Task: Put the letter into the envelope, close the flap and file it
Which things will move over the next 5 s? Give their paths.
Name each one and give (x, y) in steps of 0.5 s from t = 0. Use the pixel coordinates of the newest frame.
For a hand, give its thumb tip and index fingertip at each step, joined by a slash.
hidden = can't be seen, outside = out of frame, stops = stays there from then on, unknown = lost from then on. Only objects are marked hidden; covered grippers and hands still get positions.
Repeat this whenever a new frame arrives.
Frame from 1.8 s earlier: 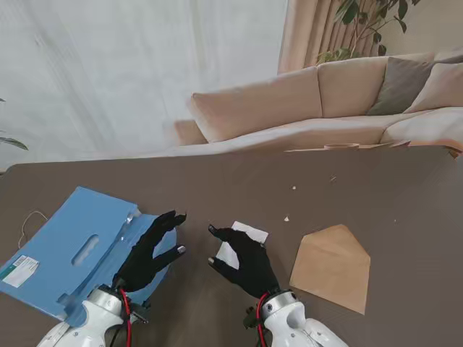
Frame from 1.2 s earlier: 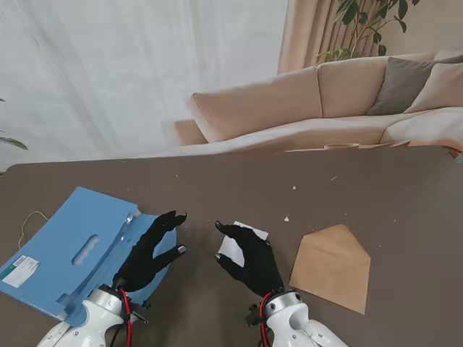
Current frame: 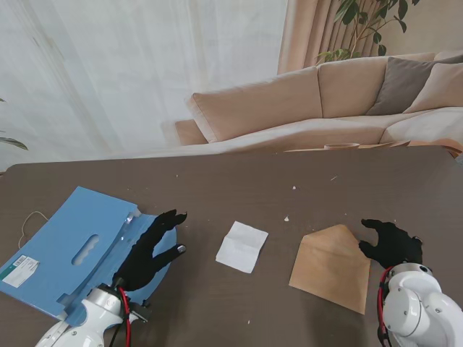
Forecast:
brown paper envelope: (331, 269) (331, 269) (331, 269) (329, 259) (307, 221) (277, 218) (247, 214) (224, 208) (222, 208) stops
left robot hand: (184, 248)/(186, 215) (183, 247)/(185, 214) (182, 246)/(184, 213) (182, 246)/(184, 213) (193, 248)/(198, 212) (199, 235)/(202, 203) (204, 222)/(205, 193) (208, 210)/(209, 188) (205, 203)/(211, 190) (201, 196)/(211, 186) (194, 193)/(206, 184)
right robot hand: (360, 244)/(362, 222) (354, 249)/(357, 231) (351, 251)/(354, 235) (353, 236)/(355, 220) (331, 208)/(332, 192) (299, 200)/(297, 186) (267, 192)/(262, 180) (241, 187)/(234, 177) (234, 195)/(226, 177) (234, 200)/(227, 184) (237, 199)/(233, 189)

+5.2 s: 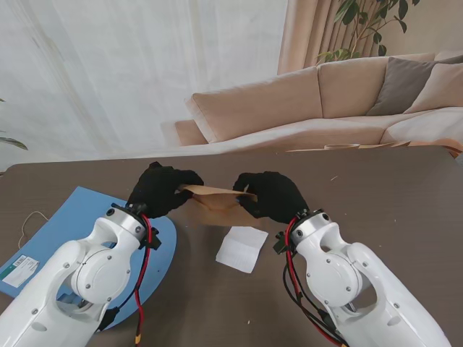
brown paper envelope: (218, 206) (216, 208) (217, 211) (217, 214) (215, 214) (211, 211) (208, 205) (206, 205) stops
white folded letter: (242, 247) (242, 247) (242, 247) (242, 247) (242, 247) (242, 247) (242, 247) (242, 247) (242, 247) (242, 248) (251, 248)
left robot hand: (192, 193)/(203, 184) (193, 193)/(199, 184) (195, 198)/(198, 187) (195, 200)/(199, 190) (196, 196)/(200, 188) (193, 190)/(197, 183) (189, 185)/(192, 178) stops
right robot hand: (238, 198)/(234, 189) (241, 197)/(237, 187) (242, 198)/(239, 187) (243, 199)/(238, 191) (243, 202)/(237, 193) (248, 206)/(243, 184) (259, 215)/(260, 184) (255, 236)/(255, 212) (239, 252)/(245, 223) (246, 251)/(242, 229) (252, 244)/(245, 231)

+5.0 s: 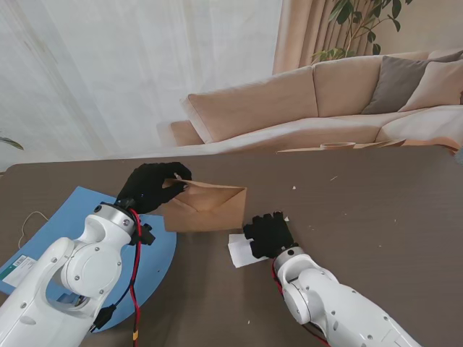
brown paper envelope: (204, 207) (205, 204) (206, 202) (212, 207) stops
white folded letter: (251, 248) (239, 248) (227, 247) (221, 211) (222, 199) (224, 199) (222, 204) (220, 209) (217, 203) (221, 199) (223, 197)
left robot hand: (187, 186)/(190, 179) (188, 183)/(191, 175) (189, 180)/(192, 172) (196, 185)/(199, 175) (198, 188)/(201, 174) (198, 189)/(201, 174) (198, 189)/(199, 174) (199, 188)/(200, 172) stops
right robot hand: (252, 244)/(245, 231) (243, 242)/(237, 231) (234, 239)/(229, 231) (228, 206)/(226, 197) (231, 194)/(225, 187) (232, 193)/(221, 189) (227, 199)/(219, 193) (224, 204)/(216, 199) (222, 197)/(214, 193) (226, 193)/(221, 189) (228, 192)/(227, 186)

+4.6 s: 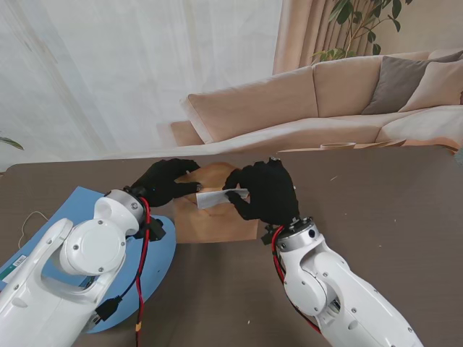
right robot hand: (227, 193)/(224, 188) (228, 192)/(228, 185) (229, 190)/(232, 182) (227, 196)/(229, 187) (227, 199)/(225, 189) (223, 200)/(222, 190) (219, 202)/(221, 188) (217, 202)/(219, 188) (218, 202)/(218, 189) (227, 196)/(226, 187) (228, 194)/(226, 186)

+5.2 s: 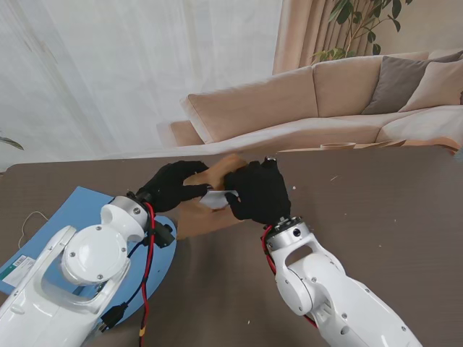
white folded letter: (223, 201) (225, 202) (226, 204) (225, 204) (224, 205) (223, 206) (223, 208) (224, 213) (223, 216) stops
left robot hand: (211, 188)/(209, 169) (211, 187)/(209, 169) (213, 188)/(210, 168) (214, 186)/(209, 166) (213, 185)/(210, 166) (213, 184)/(209, 165) (214, 184)/(209, 165) (214, 184)/(210, 165) (210, 184)/(208, 165) (206, 183)/(203, 165) (203, 183)/(200, 164)
right robot hand: (227, 194)/(225, 186) (228, 194)/(226, 188) (224, 200)/(218, 191) (223, 199)/(218, 191) (220, 202)/(212, 194) (218, 205)/(209, 196) (215, 207)/(206, 199) (227, 208)/(217, 193) (251, 211)/(253, 176) (254, 213)/(268, 173) (248, 206)/(258, 182)

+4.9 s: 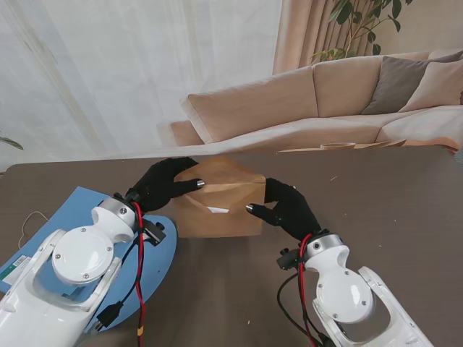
brown paper envelope: (219, 200) (224, 198) (229, 197) (230, 203) (229, 215) (228, 214) (226, 211) stops
white folded letter: (219, 215) (223, 213) (228, 211) (230, 215) hidden hidden hidden hidden hidden hidden hidden
left robot hand: (203, 183)/(200, 164) (203, 186)/(202, 162) (198, 183)/(200, 156) (197, 175)/(199, 157) (208, 186)/(210, 179) (210, 193)/(211, 183) stops
right robot hand: (247, 207)/(258, 184) (252, 198)/(261, 177) (257, 191)/(266, 173) (258, 194)/(266, 175) (256, 199)/(259, 181) (253, 200)/(256, 182) (248, 201)/(253, 181) (245, 199)/(251, 180) (242, 196)/(247, 180) stops

